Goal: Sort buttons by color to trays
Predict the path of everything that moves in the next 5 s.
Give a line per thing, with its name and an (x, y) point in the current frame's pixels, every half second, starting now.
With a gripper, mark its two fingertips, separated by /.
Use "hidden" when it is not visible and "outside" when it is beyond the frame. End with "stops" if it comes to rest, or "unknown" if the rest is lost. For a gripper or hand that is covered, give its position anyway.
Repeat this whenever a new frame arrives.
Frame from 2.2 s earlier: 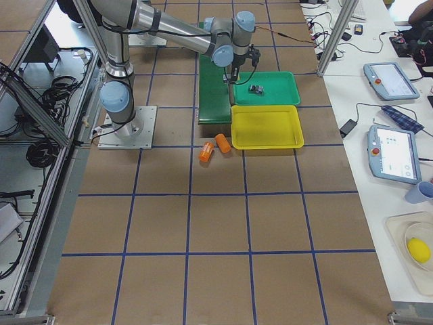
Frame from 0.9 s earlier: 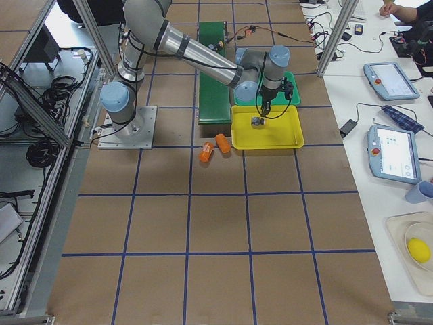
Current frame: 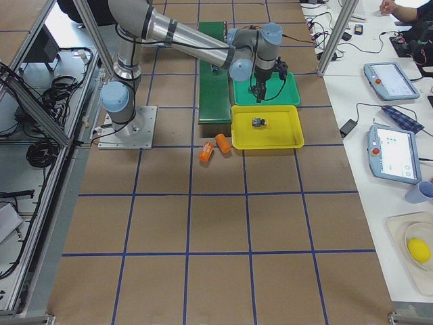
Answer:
green push button: (214, 66) (214, 67) (214, 69) (215, 72) (215, 75) (228, 75) (241, 76) (253, 77) (259, 85) (256, 94) (253, 97)
robot's right gripper: (256, 87)/(257, 100) (232, 67)/(233, 81) (221, 59)/(221, 73) (219, 59)/(218, 72) (215, 65)/(215, 77) (214, 71)/(213, 76) (223, 68)/(223, 73) (249, 70)/(248, 75) (260, 77)/(260, 82) (262, 82)/(261, 88) (260, 81)/(258, 93)

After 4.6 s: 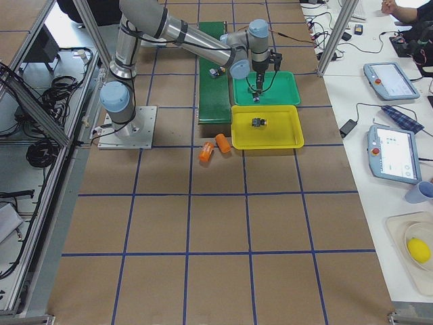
green push button: (256, 96) (252, 97) (248, 98) stops
yellow push button: (217, 72) (217, 74) (218, 76) (218, 79) (218, 81) (218, 83) (218, 85) (220, 86) (237, 91) (254, 96) (266, 103)
robot's right gripper: (262, 83)/(261, 89) (260, 81)/(258, 93) (251, 75)/(249, 87) (232, 67)/(229, 79) (218, 73)/(217, 86) (215, 76)/(215, 89) (213, 78)/(213, 91) (212, 85)/(212, 92) (222, 80)/(222, 85) (248, 75)/(248, 81) (260, 100)/(260, 106)

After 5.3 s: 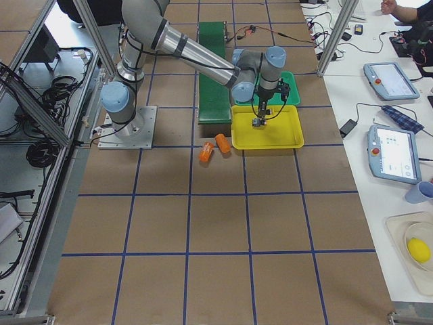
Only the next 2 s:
robot's right gripper: (260, 108)/(260, 115) (260, 106)/(259, 120) (259, 98)/(258, 112) (235, 62)/(235, 76) (213, 46)/(212, 59)

